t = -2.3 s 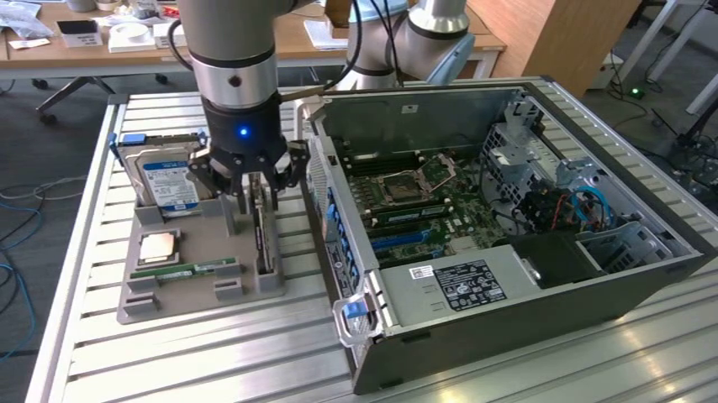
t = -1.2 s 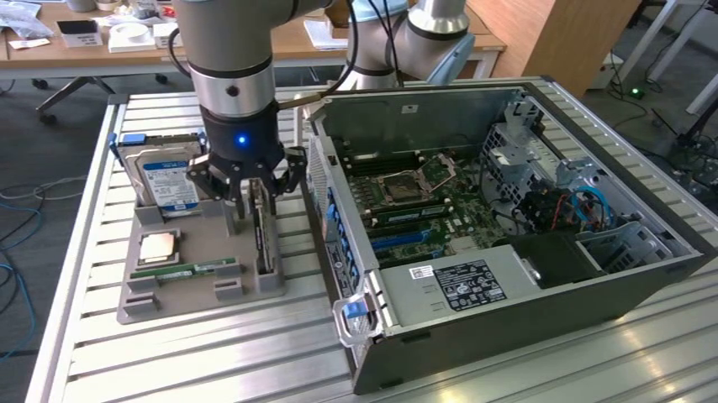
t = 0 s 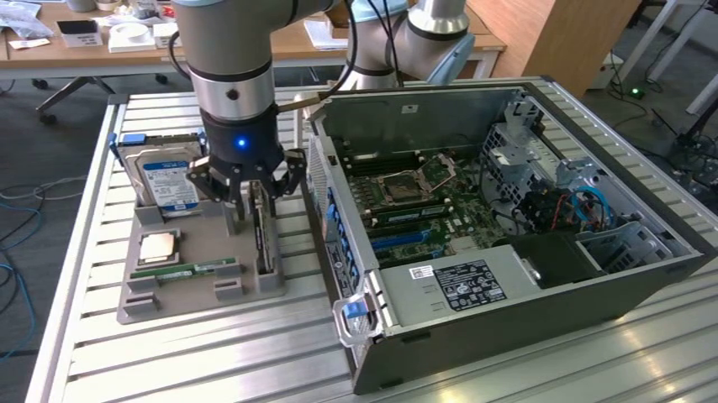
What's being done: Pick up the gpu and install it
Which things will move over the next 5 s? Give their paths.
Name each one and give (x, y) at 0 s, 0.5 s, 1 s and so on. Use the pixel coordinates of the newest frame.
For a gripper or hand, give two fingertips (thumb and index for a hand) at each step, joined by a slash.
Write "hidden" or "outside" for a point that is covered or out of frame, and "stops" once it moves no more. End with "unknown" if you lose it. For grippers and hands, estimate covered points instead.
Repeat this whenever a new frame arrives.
human hand: outside (647, 19)/(656, 30) (631, 35)/(637, 46) (605, 63)/(605, 72) outside outside outside outside outside outside outside
gripper: (273, 212)/(245, 215) (273, 214)/(245, 217) (273, 214)/(245, 217) (273, 214)/(245, 217) (273, 216)/(246, 220) (274, 219)/(246, 222) (274, 223)/(247, 226) stops

